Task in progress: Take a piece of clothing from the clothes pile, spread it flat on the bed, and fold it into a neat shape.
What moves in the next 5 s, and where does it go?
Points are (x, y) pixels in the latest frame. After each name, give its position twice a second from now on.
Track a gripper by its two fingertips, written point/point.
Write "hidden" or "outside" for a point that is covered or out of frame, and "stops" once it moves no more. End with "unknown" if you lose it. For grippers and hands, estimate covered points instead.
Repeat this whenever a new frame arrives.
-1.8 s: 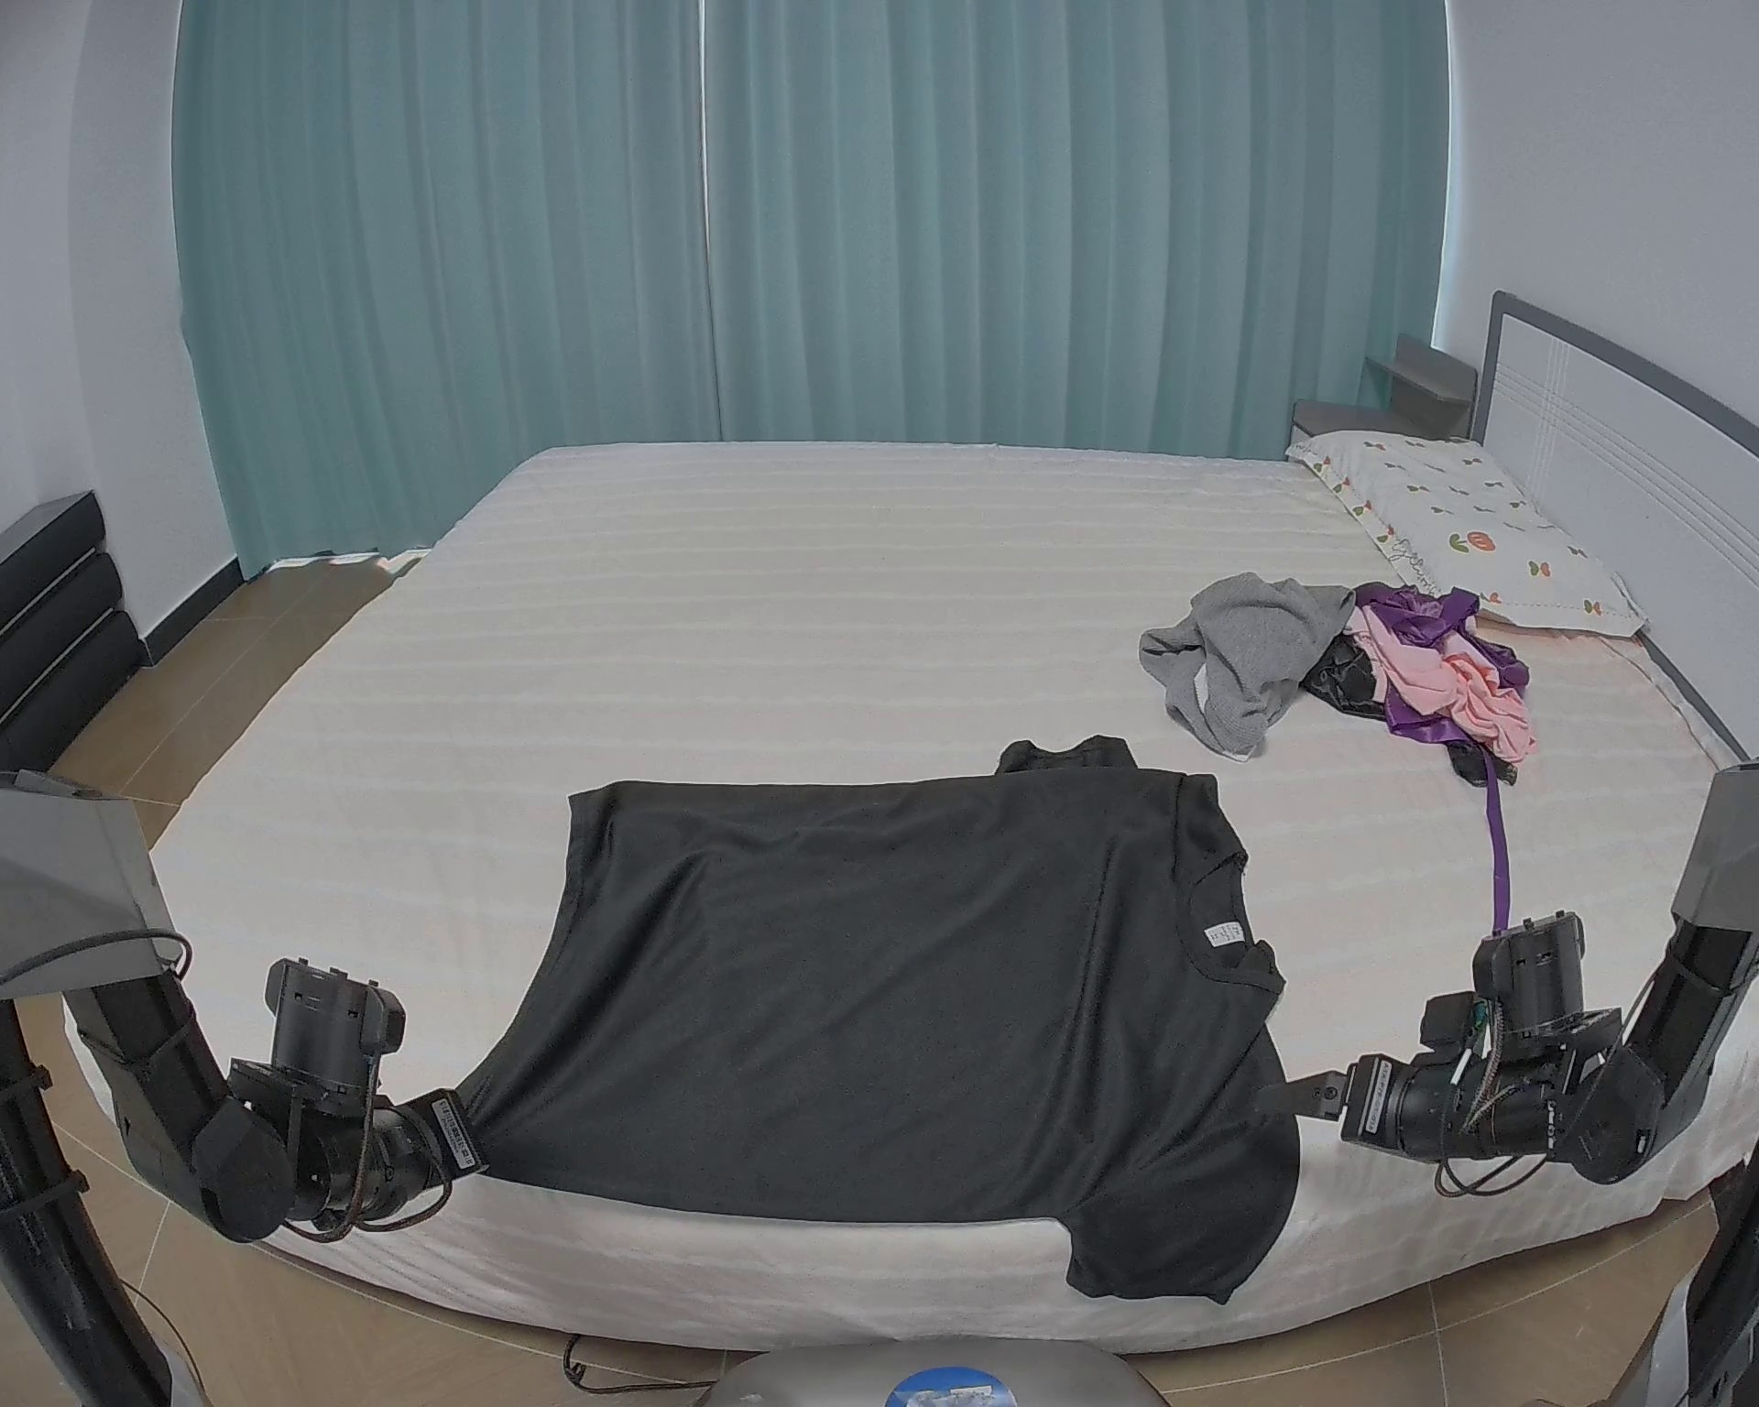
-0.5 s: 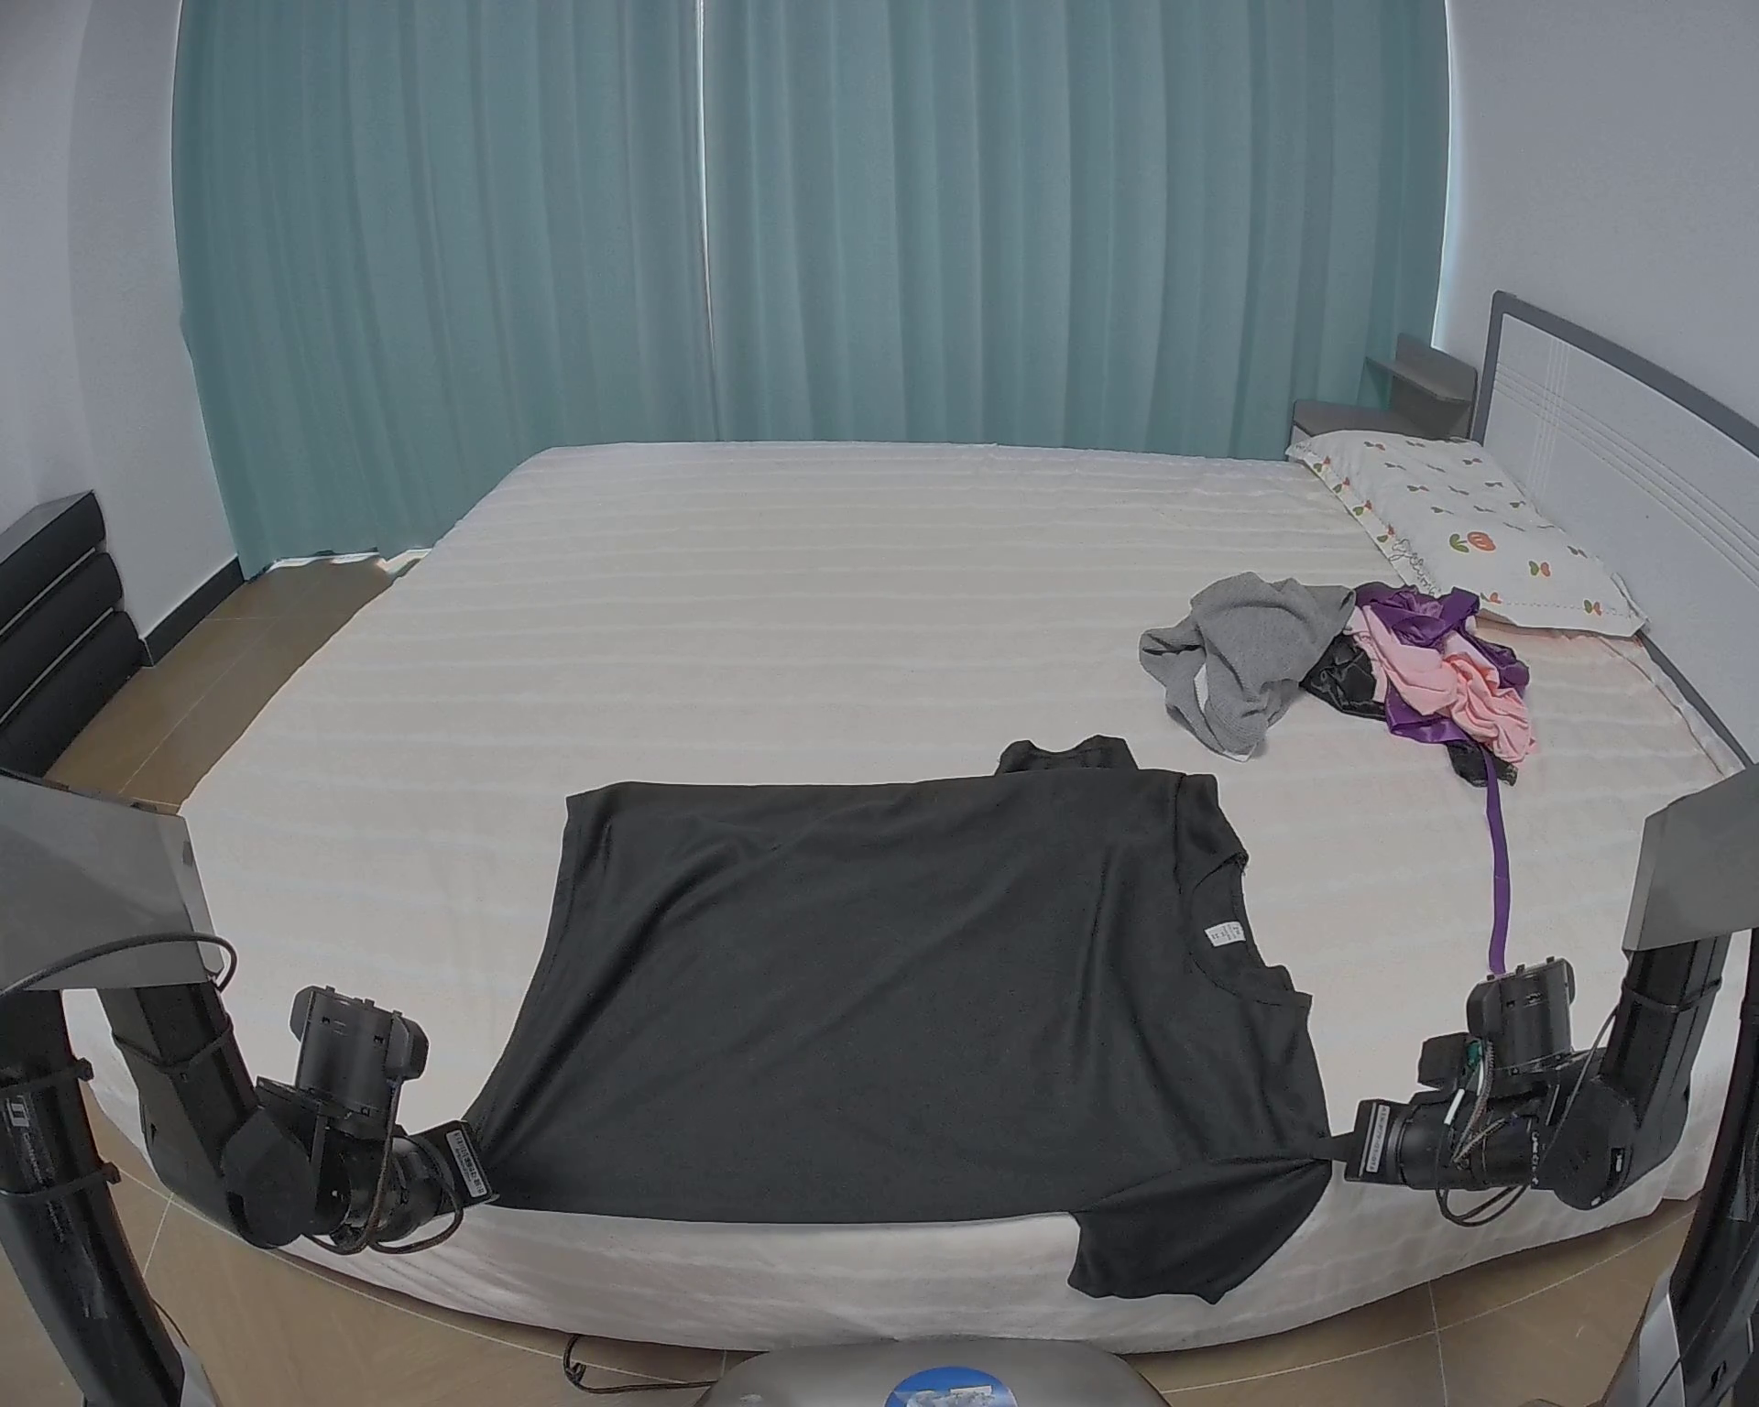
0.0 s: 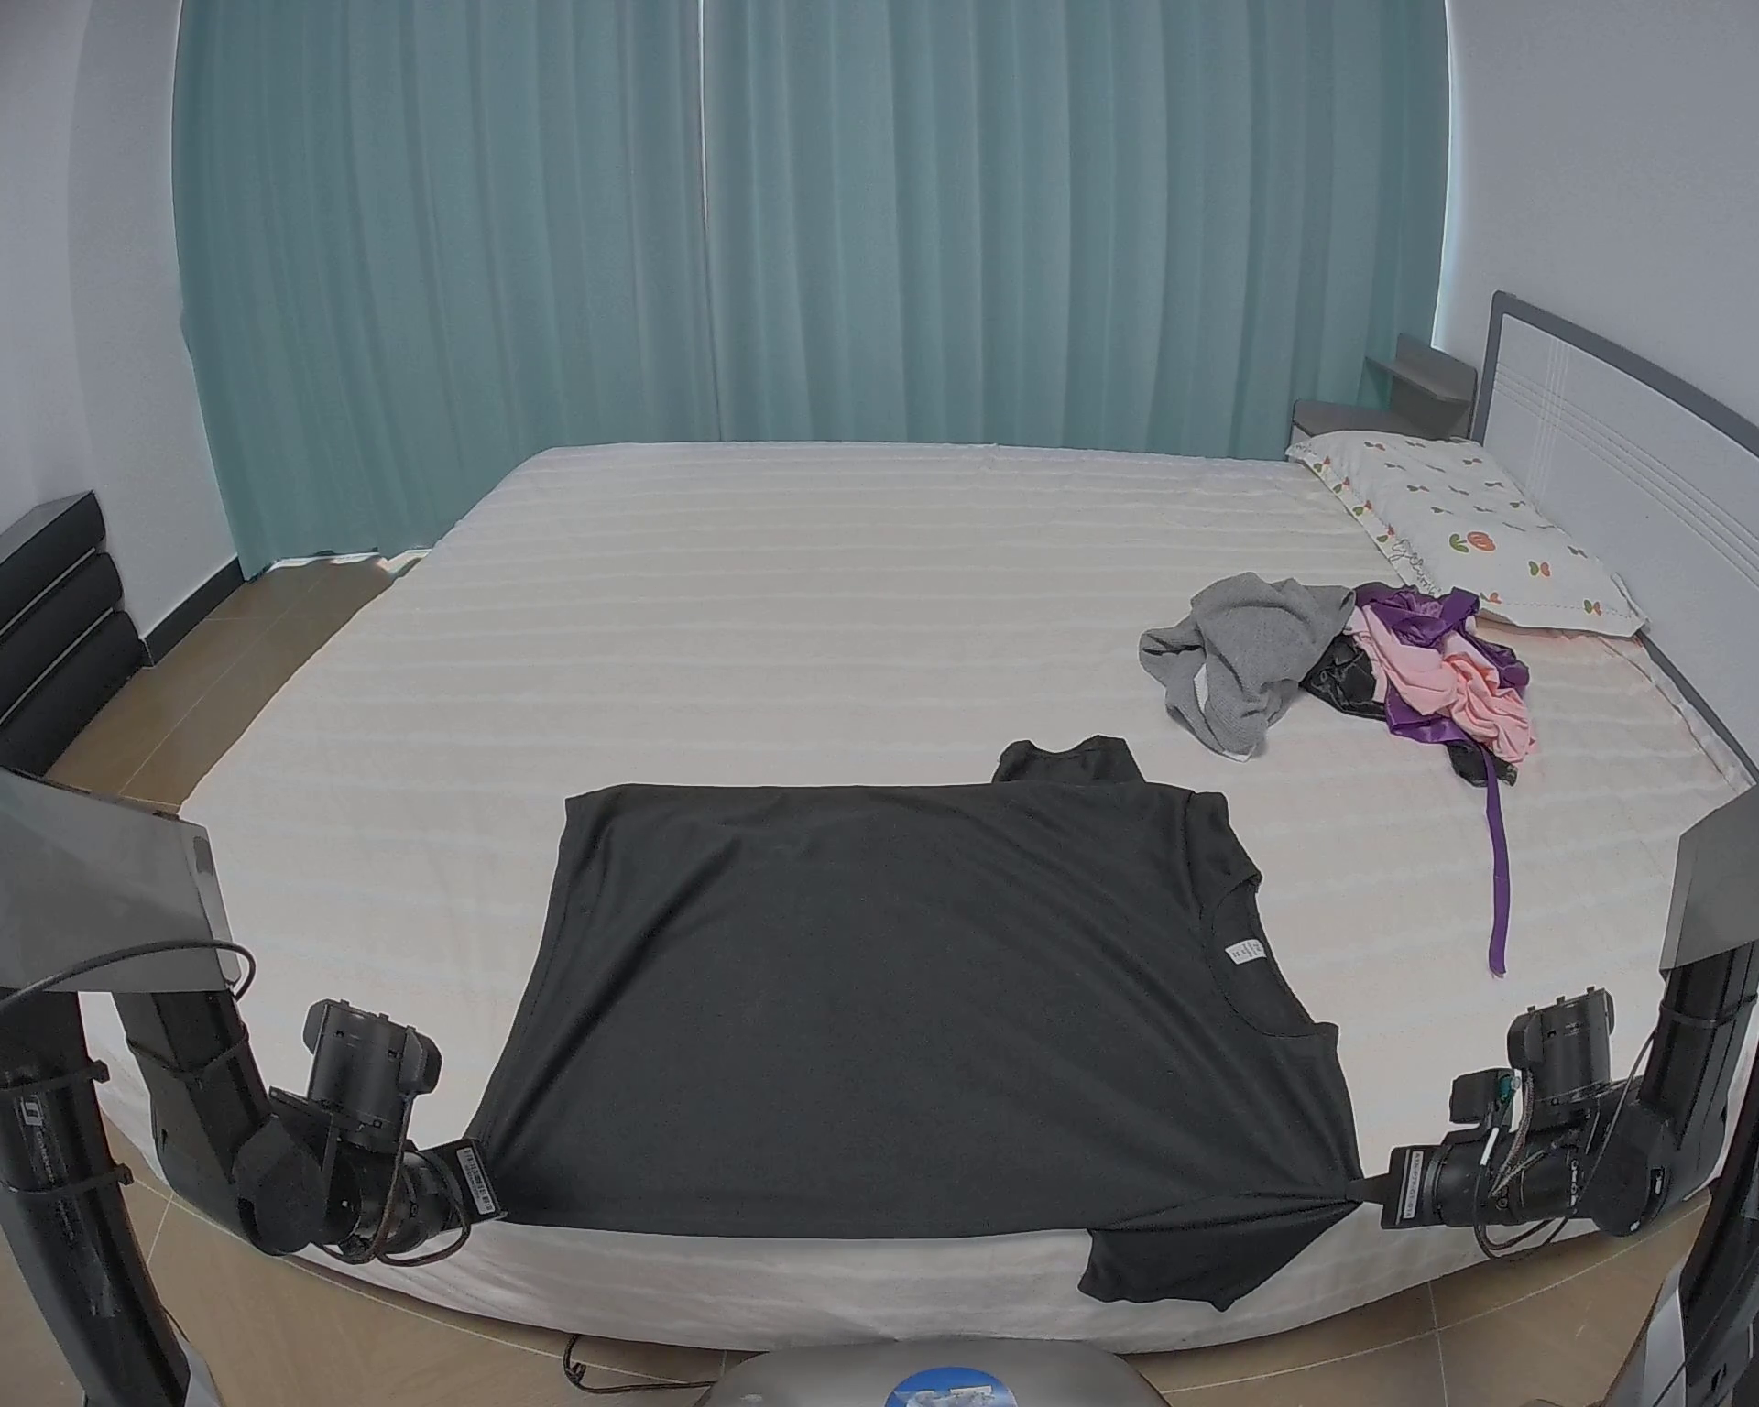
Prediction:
black t-shirt: (932, 1020) (926, 1025) (926, 1025) (942, 1029) (983, 1035) (992, 1045) (995, 1086) (995, 1116) stops
robot's left gripper: (462, 1198)/(468, 1196) (409, 1217)/(521, 1188) (418, 1178)/(525, 1134) (454, 1165)/(552, 1104) (464, 1165)/(560, 1100) (486, 1153)/(577, 1079) (491, 1154)/(583, 1080) (515, 1074)/(597, 986) (570, 874)/(642, 781) (586, 877)/(653, 798) (607, 879)/(639, 845)
robot's right gripper: (1354, 1191)/(1359, 1190) (1321, 1162)/(1388, 1162) (1355, 1018)/(1433, 1061) (1368, 1018)/(1431, 1088) (1357, 1020)/(1420, 1090) (1355, 1019)/(1419, 1089) (1351, 1022)/(1415, 1091) (1347, 1026)/(1411, 1094) (1338, 1037)/(1404, 1103) (1319, 1054)/(1390, 1117) (1315, 1046)/(1386, 1107)

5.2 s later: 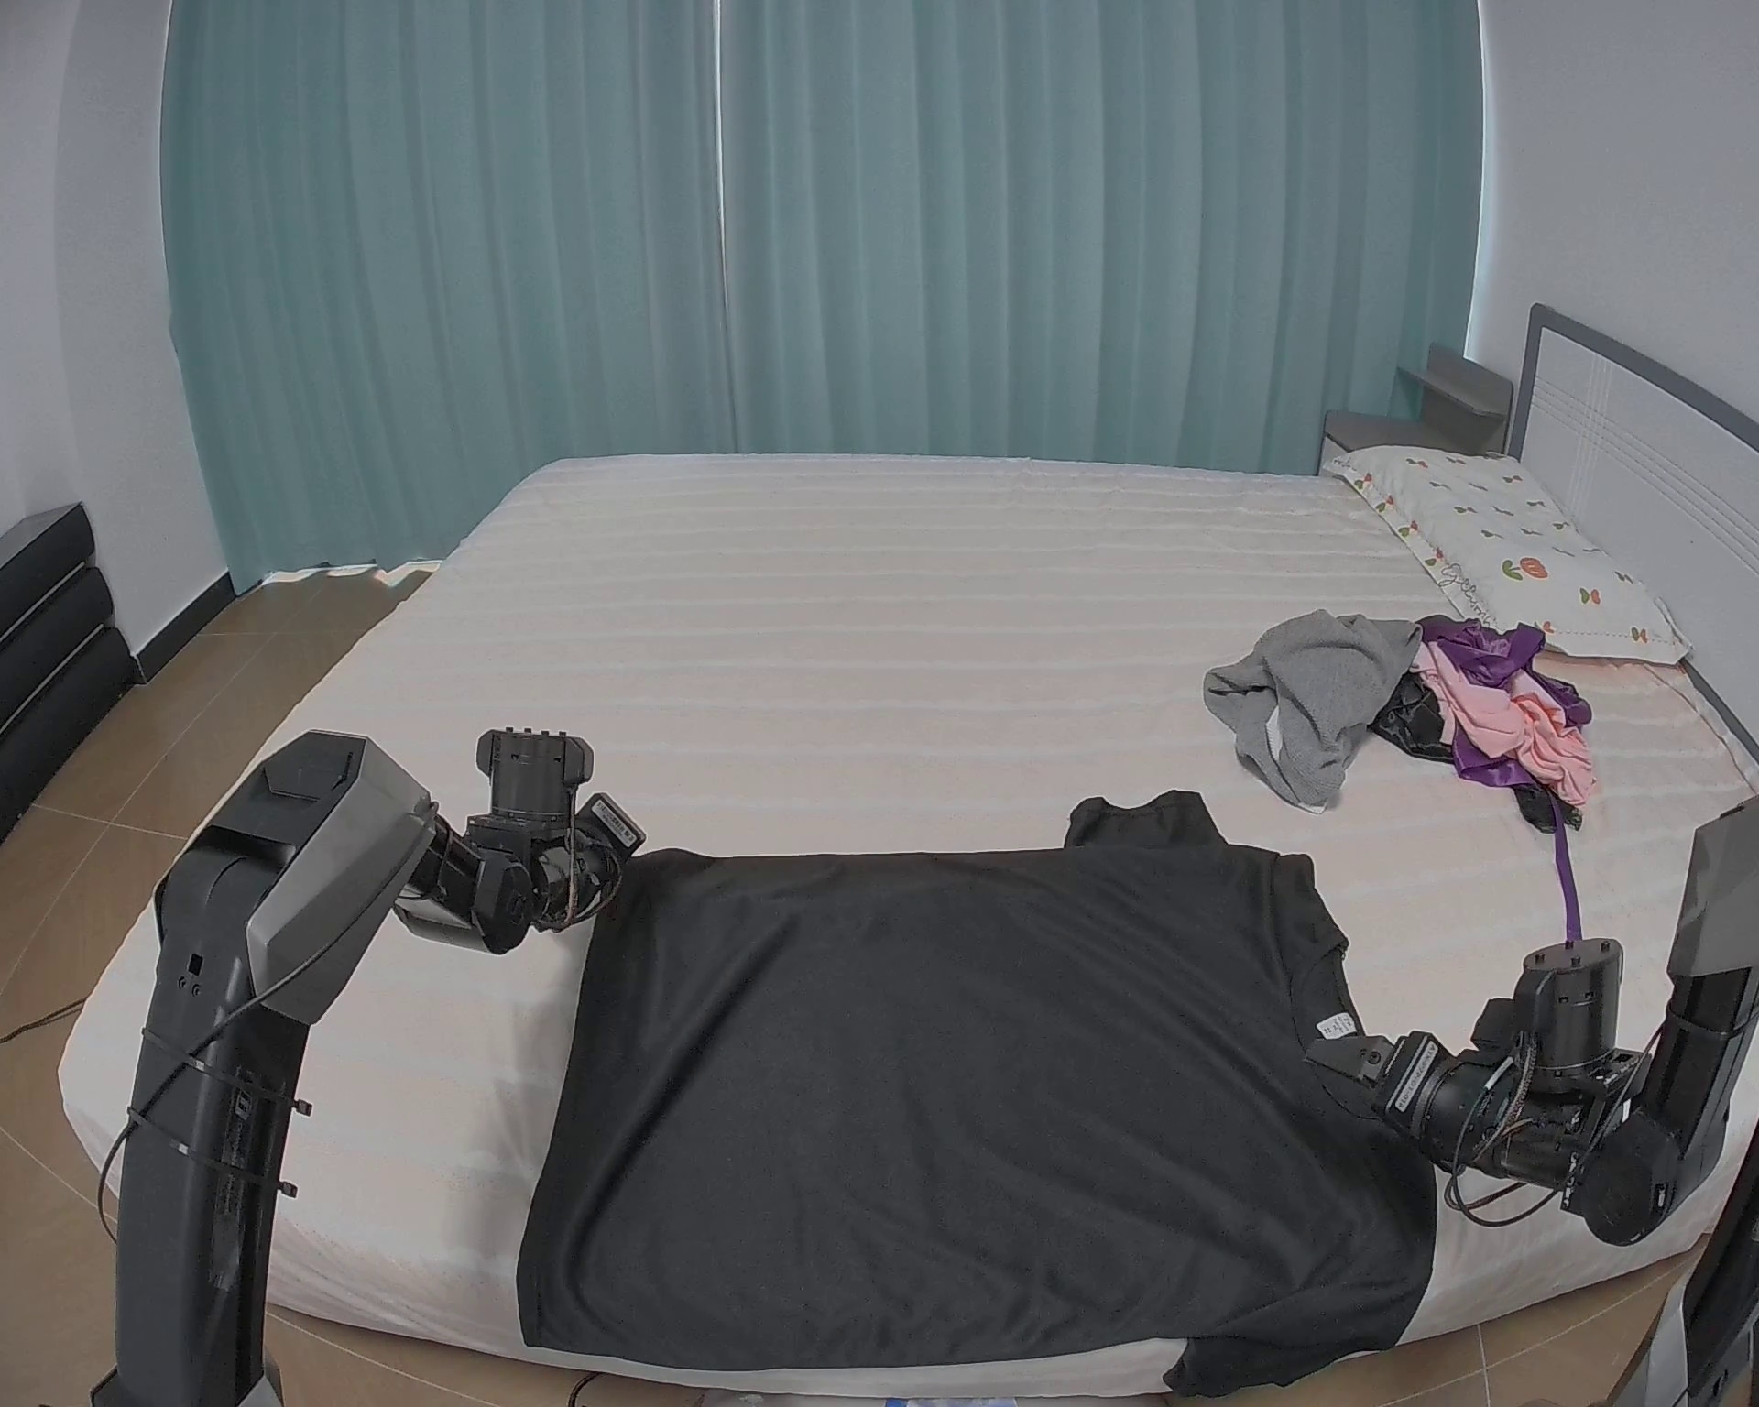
robot's left gripper: (608, 854)/(612, 850) (573, 812)/(577, 807) (578, 818)/(581, 814) (578, 831)/(581, 826) (580, 841)/(583, 837) (581, 845)/(585, 840) (569, 823)/(572, 819) (557, 853)/(561, 849) stops
robot's right gripper: (1314, 1053)/(1385, 1113) (1324, 1022)/(1393, 1085) (1302, 943)/(1374, 1006) (1260, 858)/(1343, 910) (1237, 835)/(1318, 880) (1263, 858)/(1268, 861) (1287, 839)/(1291, 842) (1270, 928)/(1274, 930) (1245, 953)/(1275, 965) (1226, 835)/(1306, 883) (1198, 882)/(1279, 926)

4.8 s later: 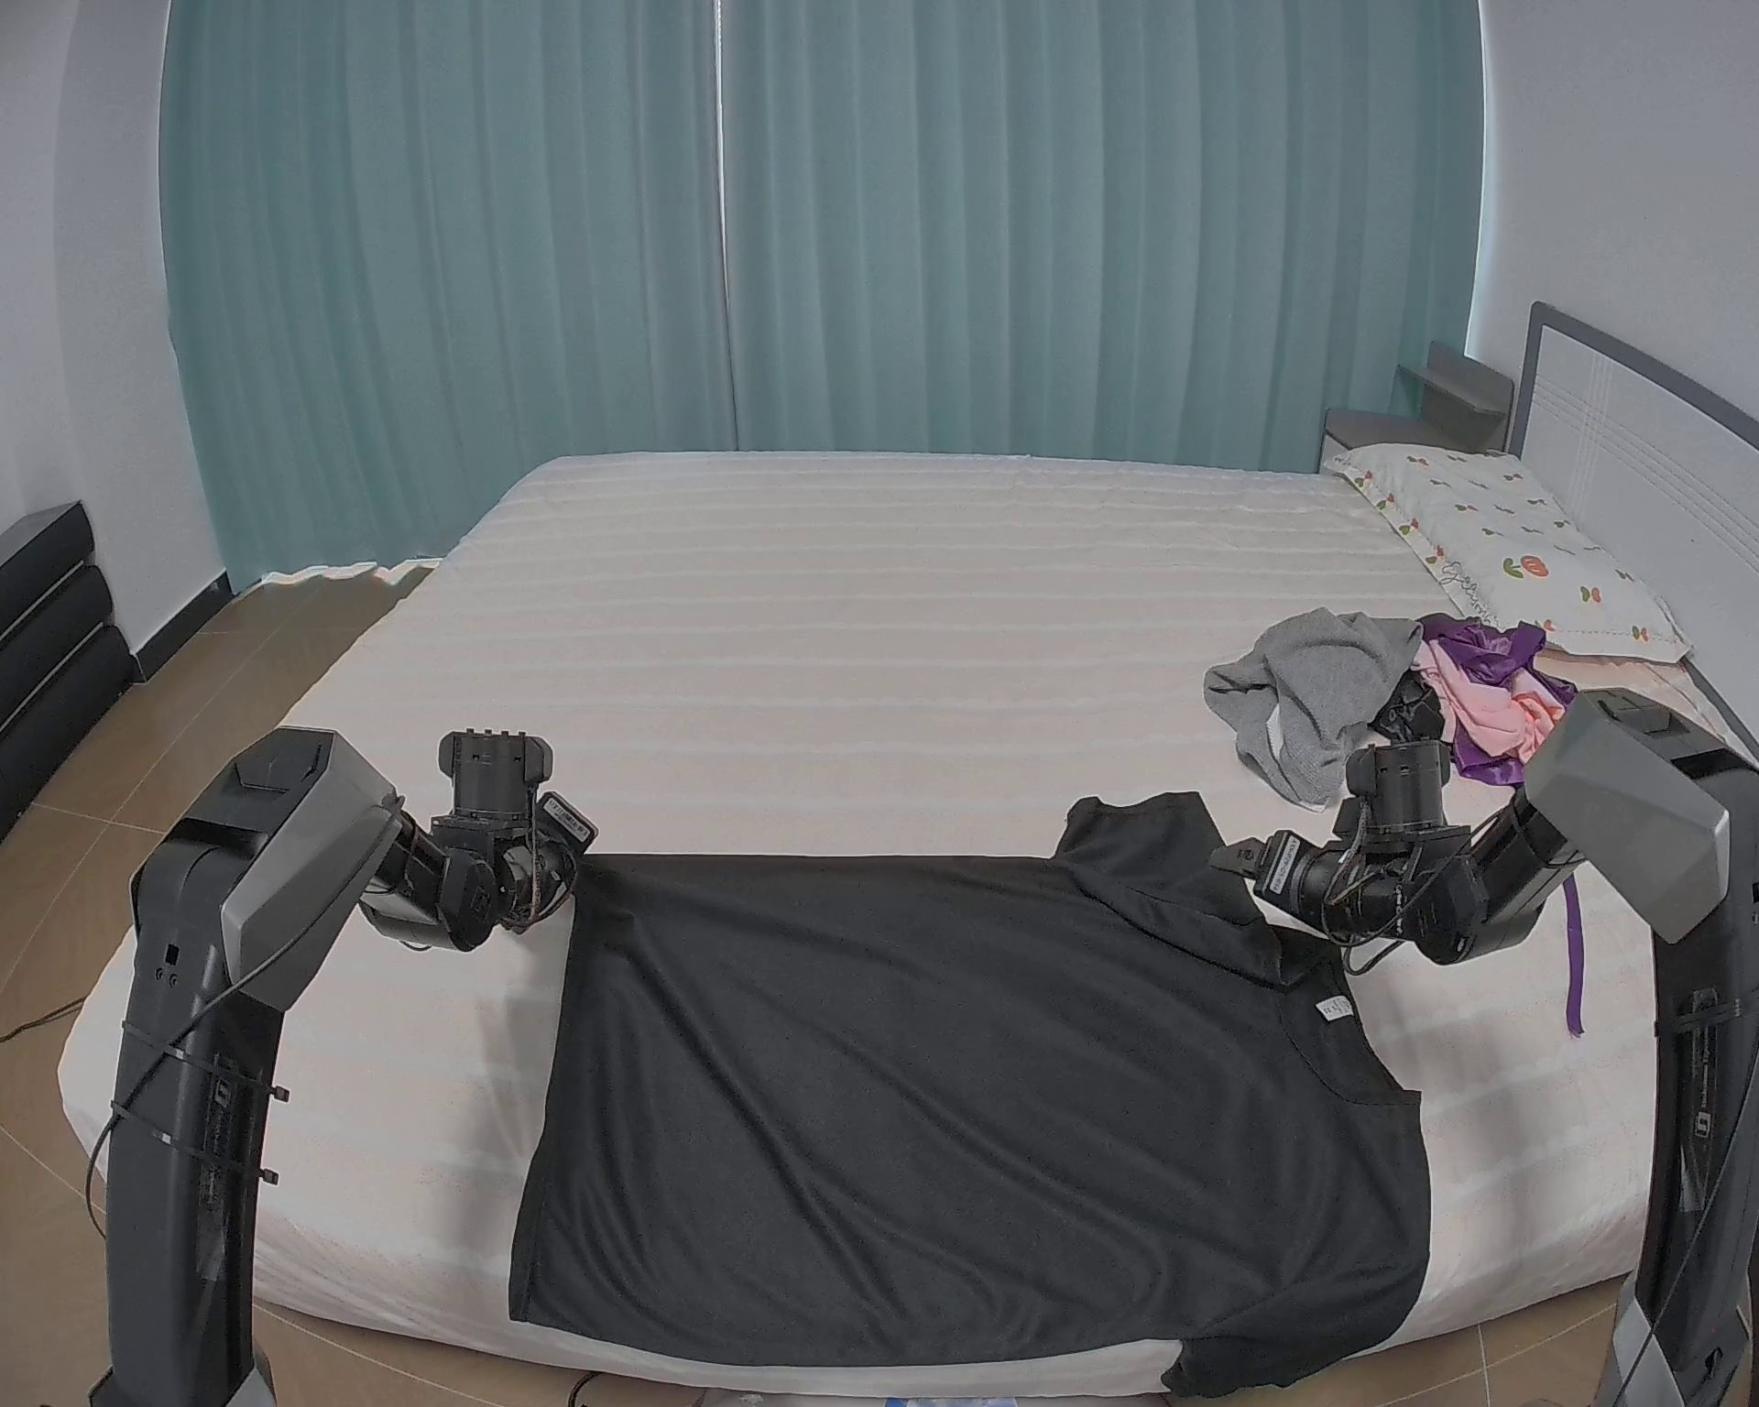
black t-shirt: (979, 1116) (979, 1116) (979, 1116) (982, 1082) (984, 1059) (984, 1076) (984, 1083) (984, 1083) (984, 1078) (984, 1046) (974, 1009)
robot's left gripper: (560, 855)/(563, 851) (561, 854)/(564, 849) (562, 853)/(565, 849) (553, 805)/(557, 801) (568, 777)/(572, 773) (593, 808)/(597, 804) (568, 857)/(637, 790) (519, 863)/(588, 787) (491, 991)/(566, 898) (532, 1089)/(606, 987) (557, 1130)/(634, 1030)
robot's right gripper: (1215, 864)/(1295, 909) (1225, 897)/(1247, 909) (1260, 853)/(1264, 856) (1311, 736)/(1315, 739) (1317, 721)/(1321, 724) (1303, 770)/(1307, 773) (1274, 770)/(1342, 828) (1329, 829)/(1398, 895) (1393, 958)/(1456, 1026) (1420, 998)/(1468, 1077) (1397, 994)/(1450, 1066)

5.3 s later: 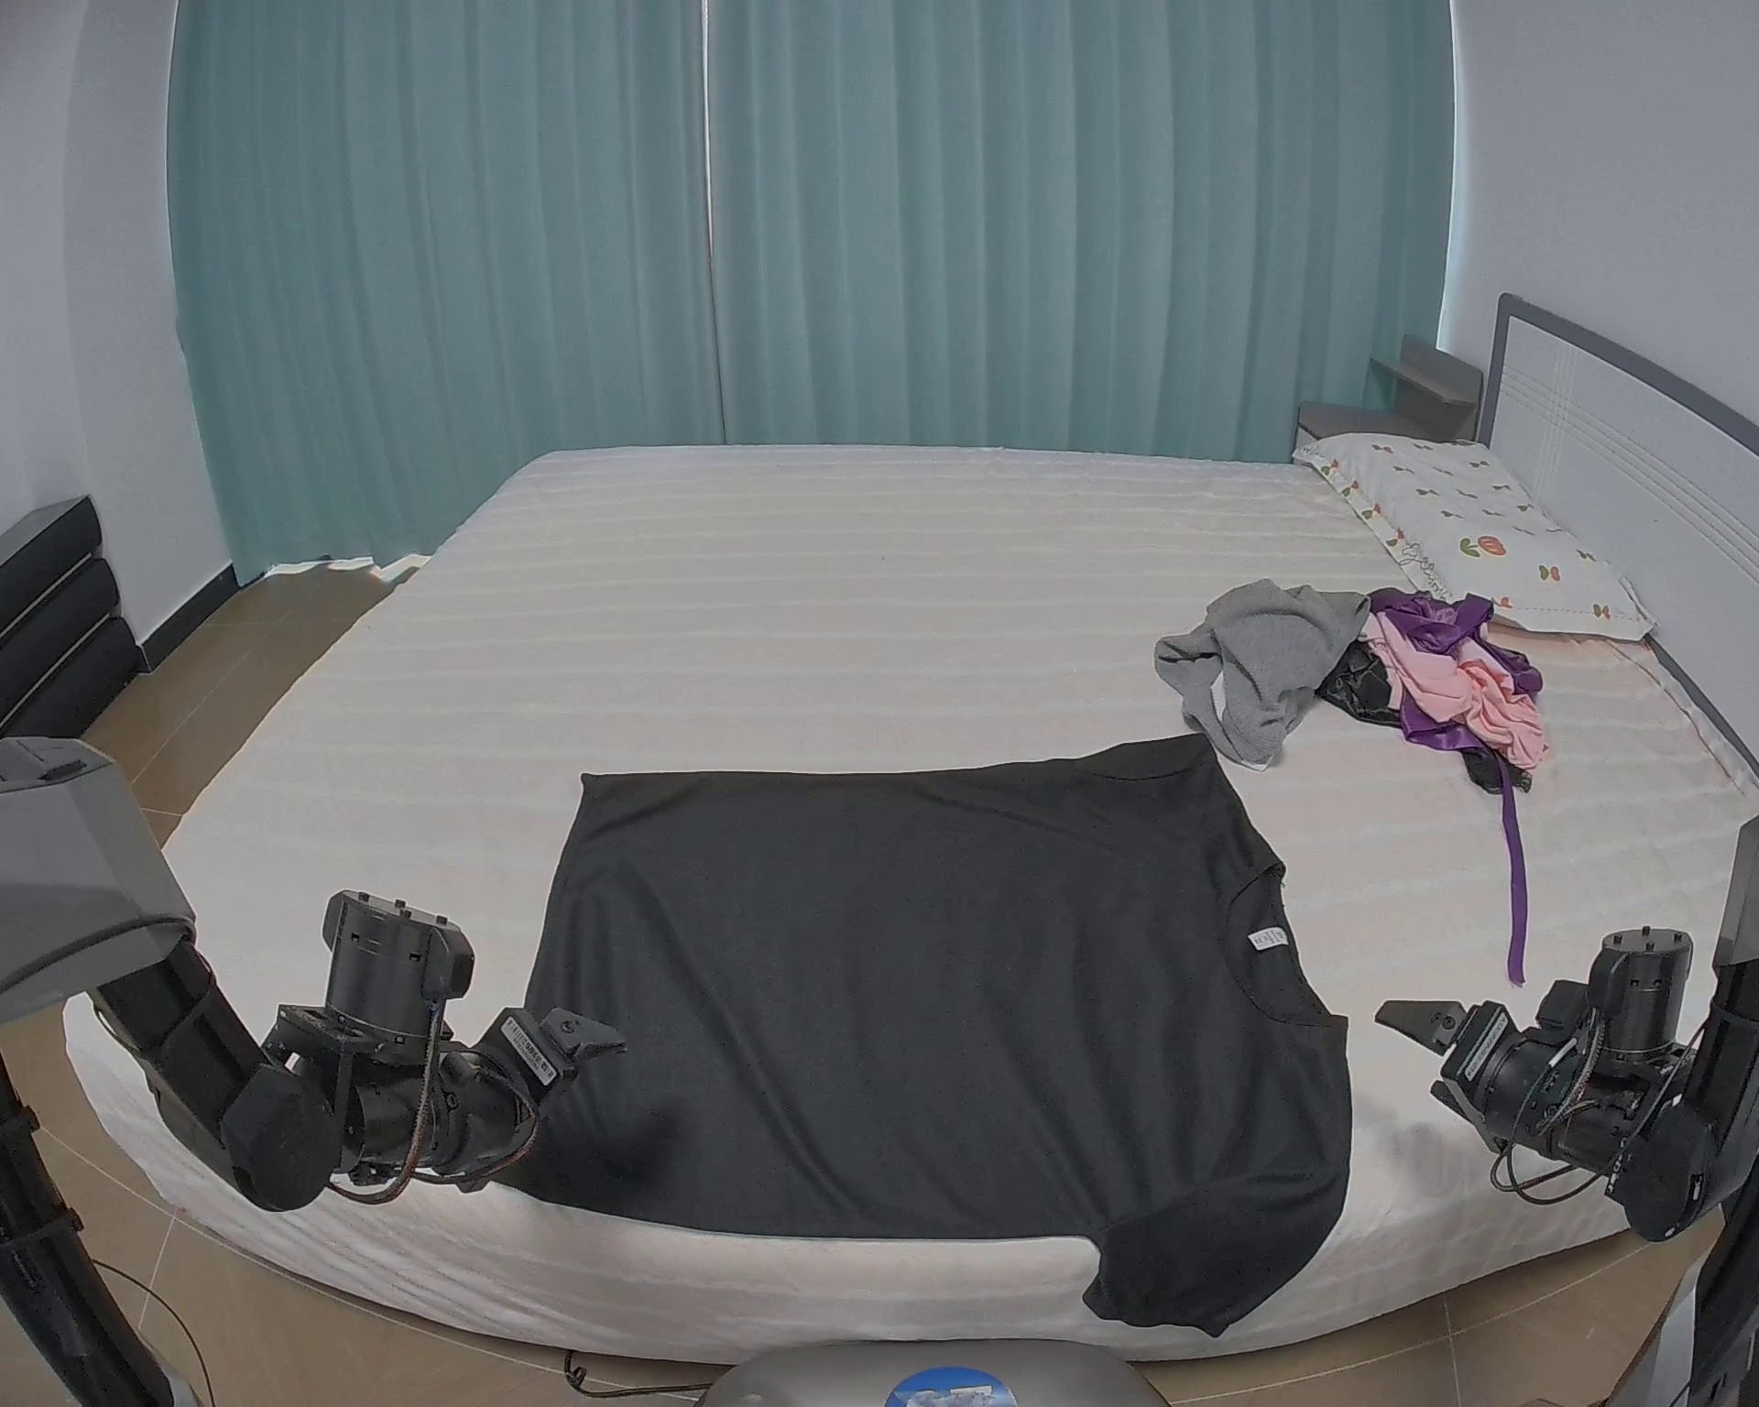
robot's left gripper: (533, 1140)/(614, 1045) (439, 1156)/(537, 1093) (458, 1179)/(503, 1152) (447, 1189)/(453, 1186) (434, 1204)/(441, 1202) (442, 1201)/(449, 1198) (462, 1198)/(468, 1196) (455, 1180)/(461, 1178) stops
robot's right gripper: (1383, 1014)/(1436, 1088) (1378, 1025)/(1429, 1101) (1379, 1024)/(1430, 1100) (1380, 1023)/(1431, 1100) (1380, 1023)/(1431, 1100) (1364, 1042)/(1418, 1115) (1302, 1106)/(1367, 1162) (1322, 1107)/(1326, 1111) (1336, 1051)/(1339, 1054) (1300, 1063)/(1365, 1114) (1316, 1090)/(1322, 1094)

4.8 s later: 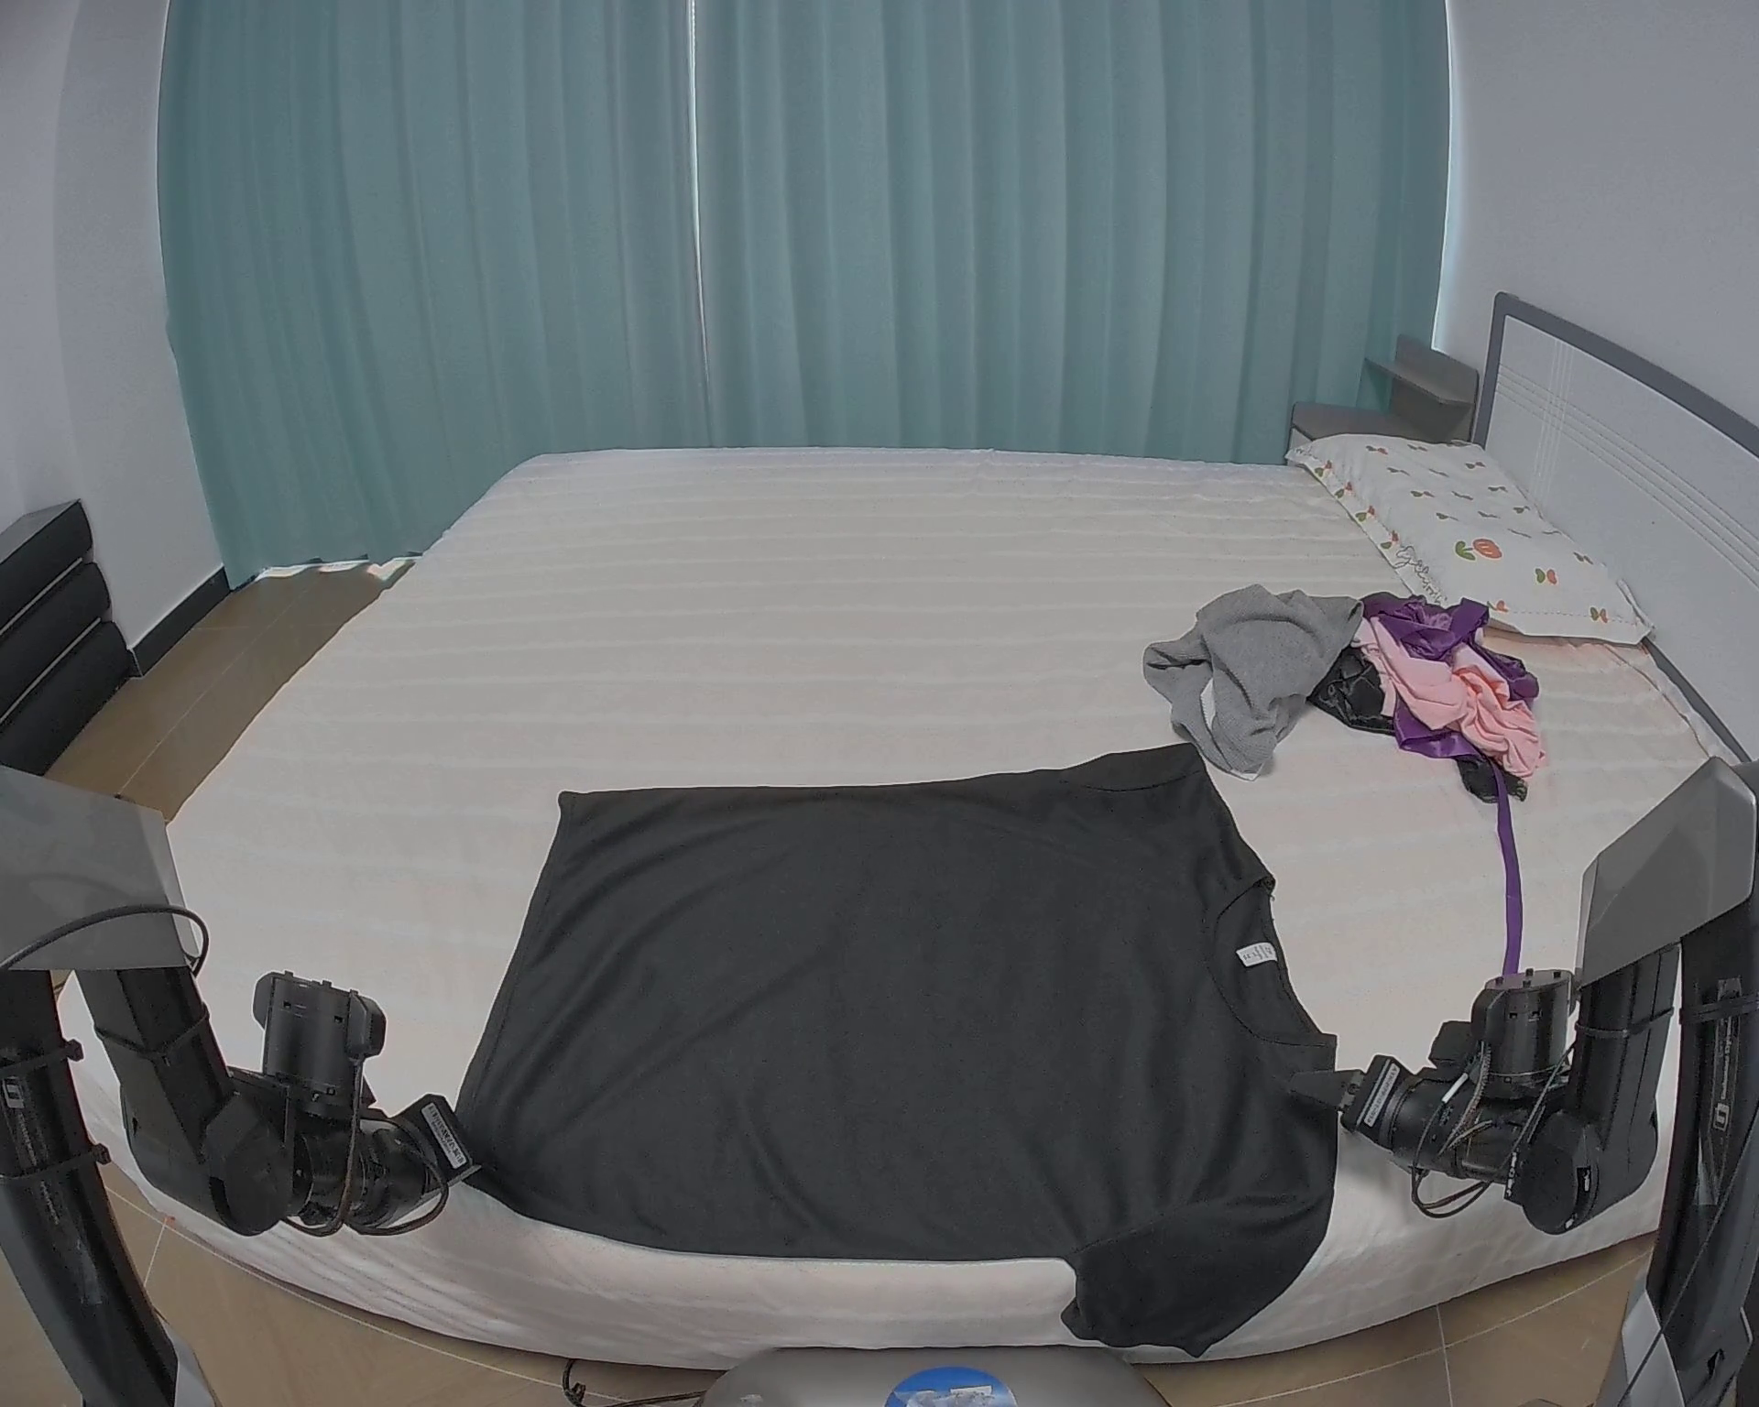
robot's left gripper: (459, 1168)/(464, 1164) (459, 1165)/(464, 1161) (460, 1159)/(466, 1155) (462, 1160)/(467, 1157) (461, 1164)/(466, 1161) (461, 1165)/(466, 1161) (461, 1165)/(466, 1161) (458, 1164)/(463, 1160) (448, 1162)/(453, 1158) (431, 1180)/(437, 1177) (425, 1223)/(431, 1221)
robot's right gripper: (1295, 1084)/(1343, 1120) (1331, 1041)/(1334, 1043) (1314, 966)/(1317, 969) (1278, 941)/(1341, 990) (1276, 1085)/(1348, 1121) (1237, 1121)/(1308, 1151) (1238, 1131)/(1292, 1152) (1305, 1154)/(1309, 1156) (1341, 1185)/(1345, 1187) (1364, 1213)/(1369, 1215) (1383, 1233)/(1388, 1233)

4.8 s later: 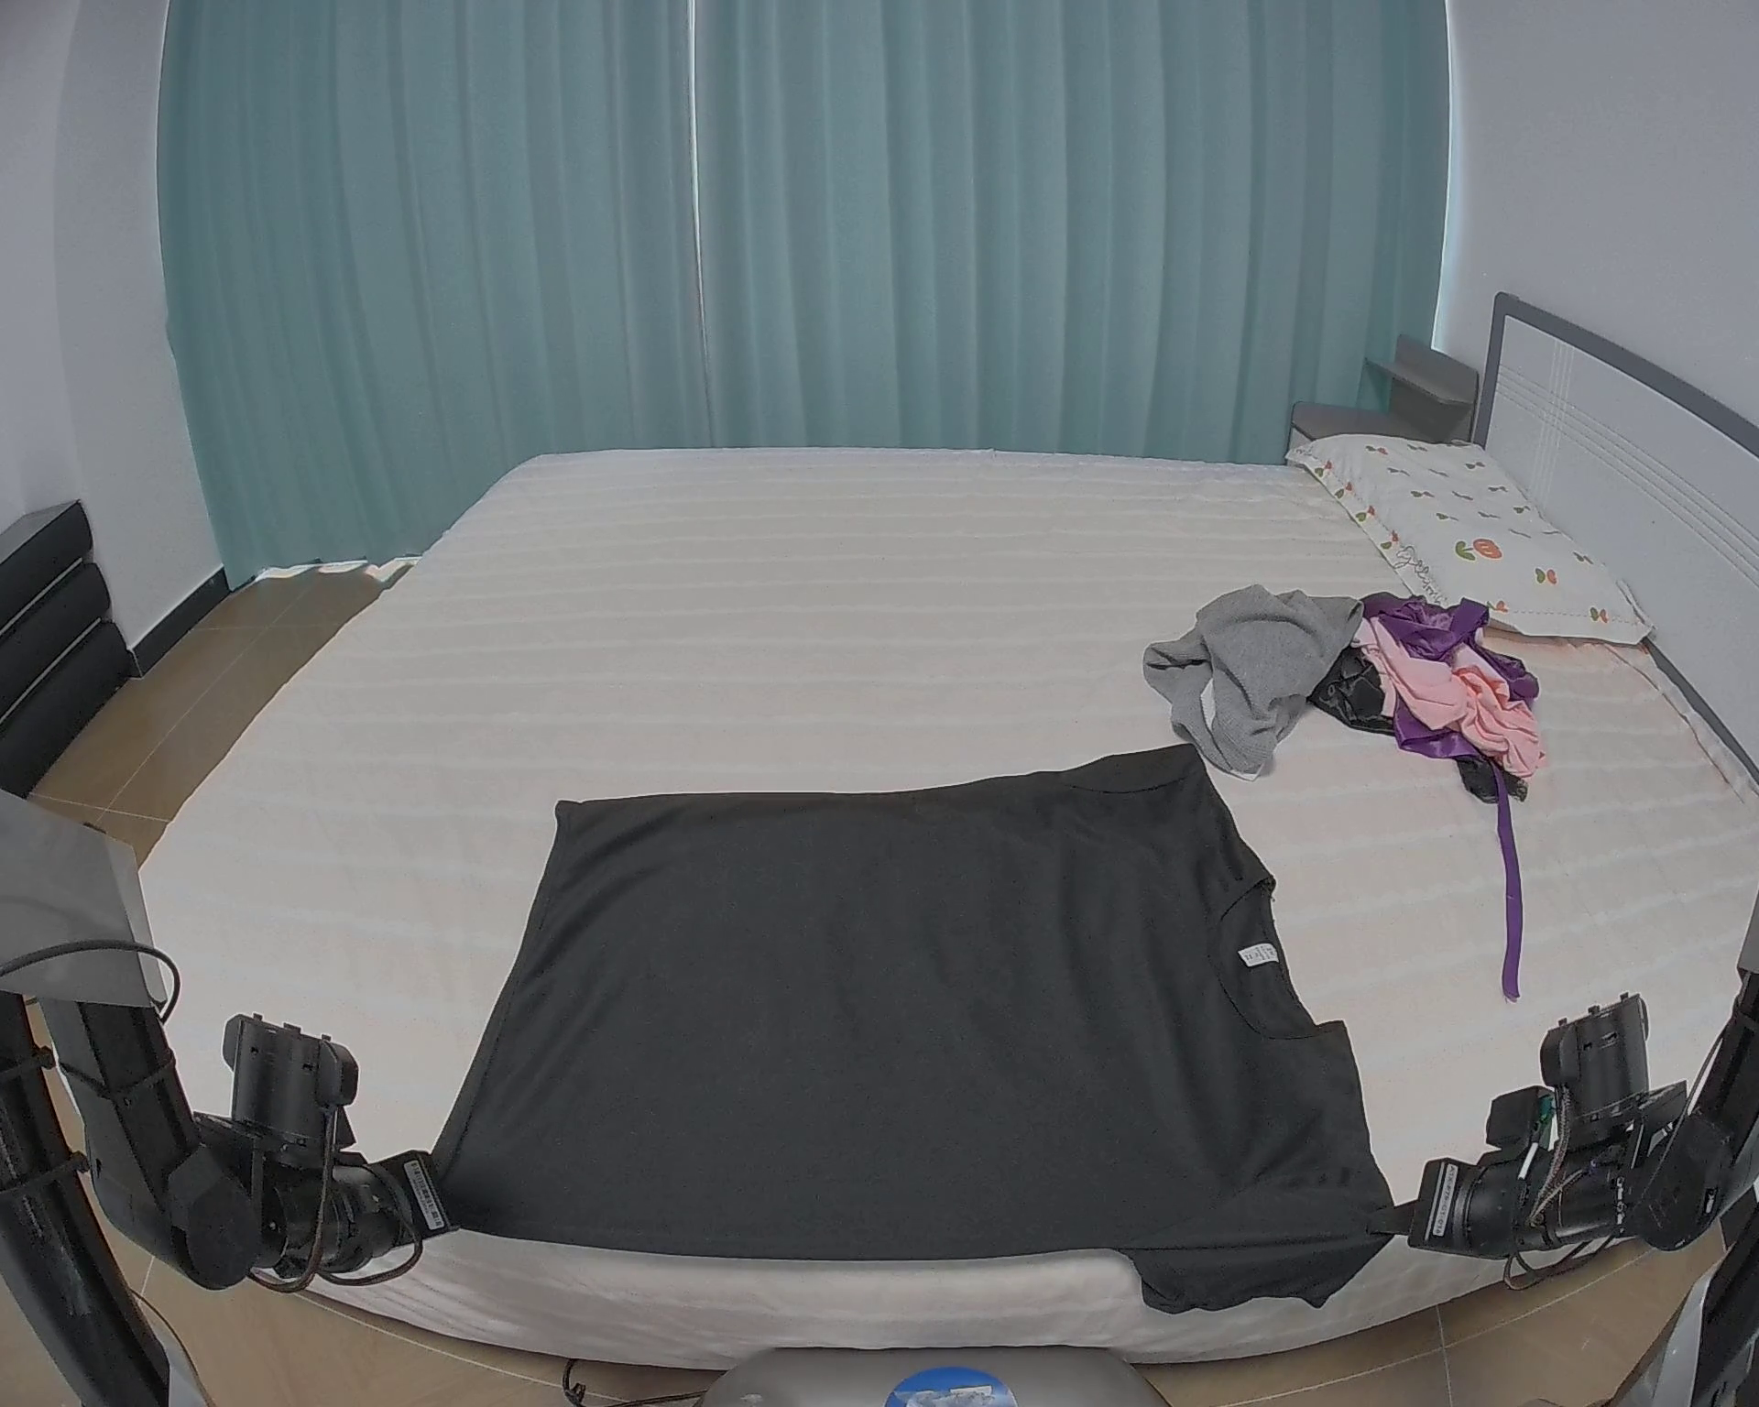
black t-shirt: (934, 1033) (939, 1061) (941, 1083) (942, 1104) (942, 1114) (941, 1077) (940, 1041) (938, 1031) stops
robot's left gripper: (427, 1207)/(434, 1205) (424, 1244)/(431, 1243) (422, 1267)/(429, 1267) (408, 1292)/(415, 1292) (402, 1309)/(409, 1310) (398, 1184)/(405, 1183) (405, 1087)/(412, 1085) (429, 1060)/(435, 1058) (440, 1053)/(446, 1052) (462, 1057)/(468, 1056) (464, 1066)/(499, 1056)
robot's right gripper: (1377, 1223)/(1382, 1224) (1401, 1242)/(1406, 1242) (1409, 1262)/(1413, 1262) (1417, 1291)/(1422, 1290) (1427, 1300)/(1432, 1298) (1433, 1191)/(1438, 1190) (1422, 1119)/(1426, 1119) (1393, 1082)/(1398, 1082) (1370, 1045)/(1375, 1045) (1340, 1021)/(1345, 1021) (1307, 1027)/(1337, 1028)

